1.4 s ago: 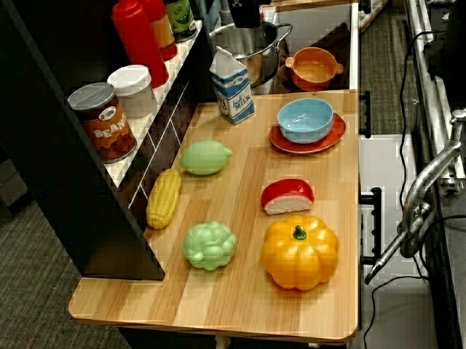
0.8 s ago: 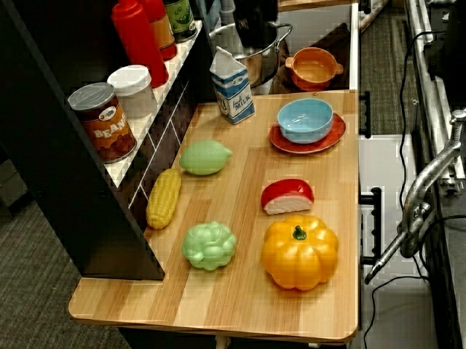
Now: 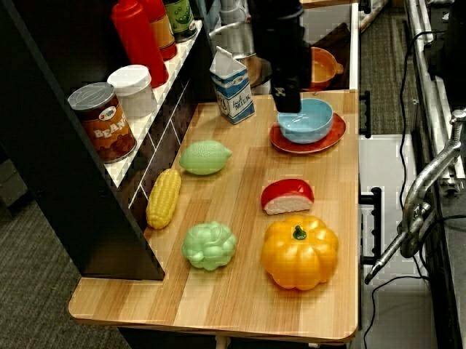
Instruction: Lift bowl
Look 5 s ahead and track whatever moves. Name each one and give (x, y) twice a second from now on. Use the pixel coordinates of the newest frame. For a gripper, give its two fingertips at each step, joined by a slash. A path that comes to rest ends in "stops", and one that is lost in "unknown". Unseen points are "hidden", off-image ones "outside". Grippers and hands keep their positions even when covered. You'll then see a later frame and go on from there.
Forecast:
light blue bowl: (305, 121) (305, 121) (305, 121) (305, 121) (305, 121) (305, 121) (302, 122) (298, 124) (294, 114) (289, 100) (285, 87)
black robot gripper: (289, 111)/(298, 87) (288, 117)/(297, 93) (288, 123)/(296, 99) (291, 131)/(298, 107) (292, 138)/(299, 115) (292, 145)/(299, 122) (293, 146)/(298, 128) (293, 146)/(297, 133) (289, 135)/(293, 123) (285, 121)/(288, 110) (280, 108)/(283, 97)

